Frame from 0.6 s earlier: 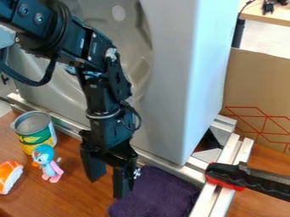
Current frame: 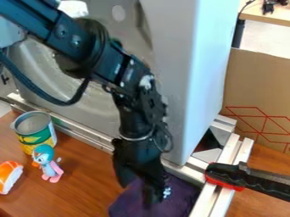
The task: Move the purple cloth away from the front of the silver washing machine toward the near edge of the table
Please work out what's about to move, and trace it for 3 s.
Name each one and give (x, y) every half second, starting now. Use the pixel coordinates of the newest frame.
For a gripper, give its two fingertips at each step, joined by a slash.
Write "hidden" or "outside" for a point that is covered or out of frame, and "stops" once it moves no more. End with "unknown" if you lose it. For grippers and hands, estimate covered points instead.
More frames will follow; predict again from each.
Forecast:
purple cloth: (155, 198) (155, 198) (155, 199) (155, 204) (156, 212) (157, 215) hidden
black robot gripper: (126, 187)/(150, 207) (132, 187)/(156, 209) (136, 192)/(161, 212) (138, 201)/(163, 215) outside outside outside

